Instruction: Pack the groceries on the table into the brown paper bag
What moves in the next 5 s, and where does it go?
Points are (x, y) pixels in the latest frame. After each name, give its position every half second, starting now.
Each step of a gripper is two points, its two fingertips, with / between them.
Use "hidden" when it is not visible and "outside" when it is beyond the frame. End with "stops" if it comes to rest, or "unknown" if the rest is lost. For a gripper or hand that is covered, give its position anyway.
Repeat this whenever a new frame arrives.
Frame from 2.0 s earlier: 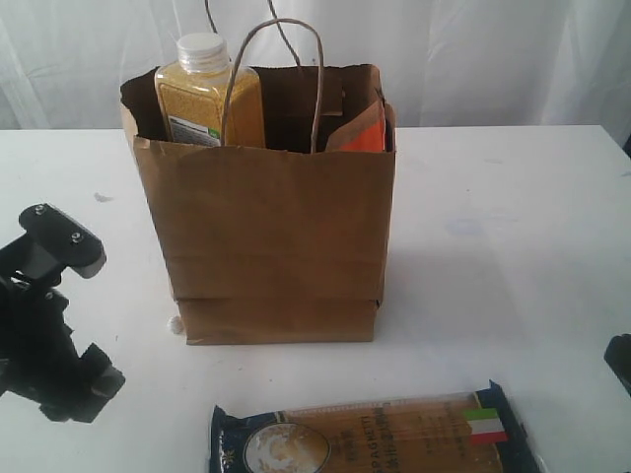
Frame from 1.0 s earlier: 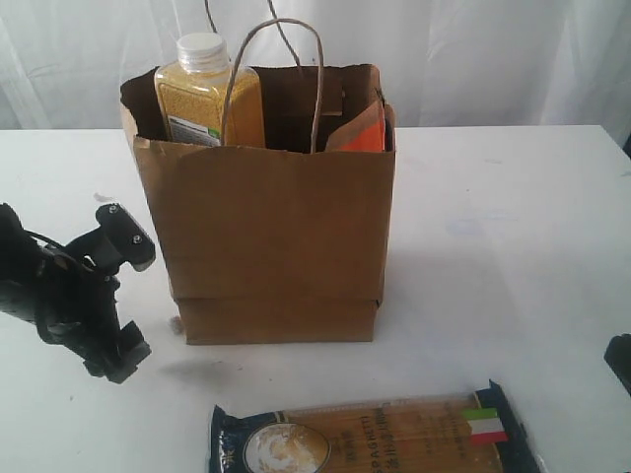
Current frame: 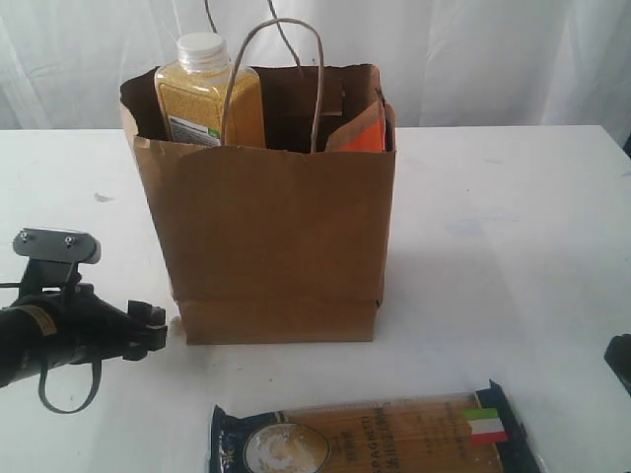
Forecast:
left gripper: (164, 339)/(162, 317) (178, 320)/(172, 304) (178, 310)/(172, 292) (182, 317)/(175, 299) (192, 330)/(177, 310) (198, 331)/(177, 313) (201, 328)/(181, 311) (204, 325)/(184, 309) (158, 282)/(144, 271) (123, 118)/(118, 107) (266, 81)/(257, 71)

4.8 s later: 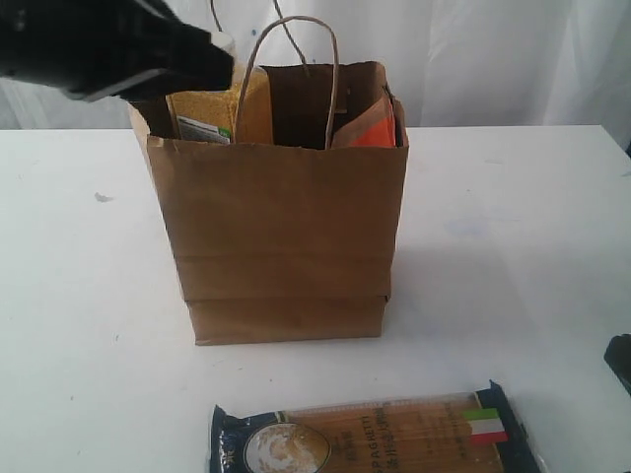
left gripper: (232, 77)/(225, 64) (316, 87)/(305, 80) (332, 112)/(334, 97) (317, 87)/(323, 63) (203, 95)/(206, 71) (129, 153)/(129, 129) (70, 221)/(69, 196) (33, 312)/(30, 289) (16, 390)/(12, 371) outside outside

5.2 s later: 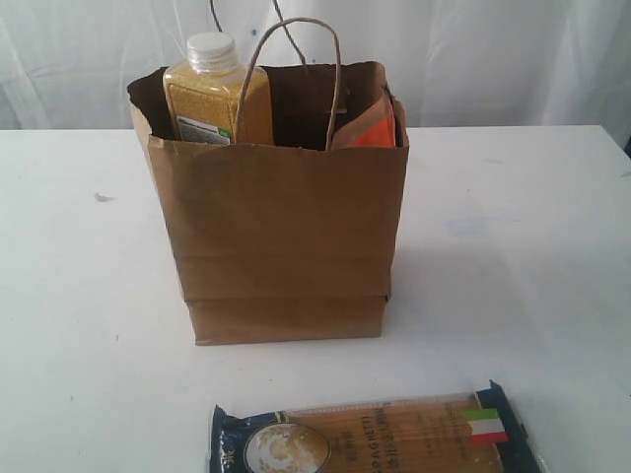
spaghetti packet: (375, 443) (375, 443) (375, 443) (375, 443) (375, 443) (367, 437) (349, 420) (363, 331) (400, 194) (437, 68) (450, 6)
right gripper: outside (566, 326)/(566, 304) (425, 443)/(379, 417) (341, 458)/(307, 445) (308, 471)/(276, 465) outside (239, 468)/(227, 402) outside outside outside outside

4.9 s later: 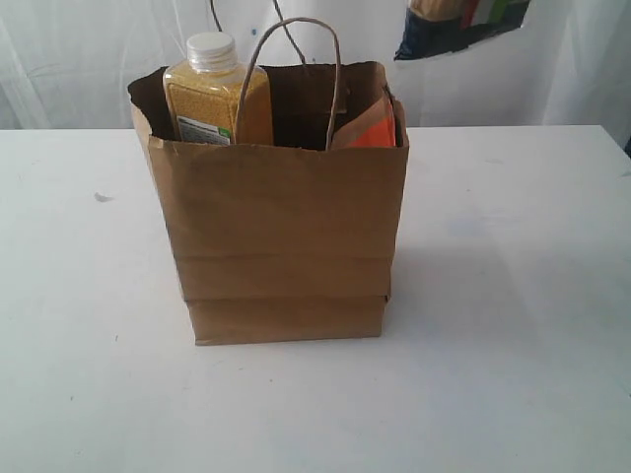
spaghetti packet: (466, 5) (386, 12) (294, 34) (301, 103) (282, 156) (292, 197) stops
right gripper: outside outside outside outside (243, 61)/(250, 47) (260, 114)/(278, 101) (246, 126)/(308, 120) (259, 81)/(289, 64) outside (402, 44)/(378, 34) (543, 233)/(541, 204)

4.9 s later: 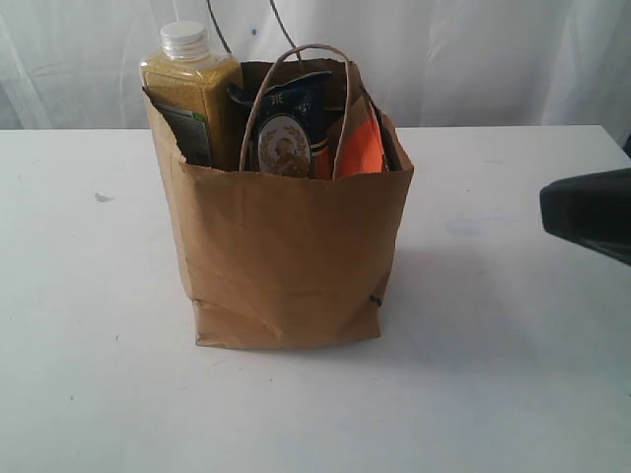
right gripper: (544, 223)/(542, 193) (538, 274)/(536, 246) (557, 341)/(563, 316) outside outside outside outside outside outside outside outside

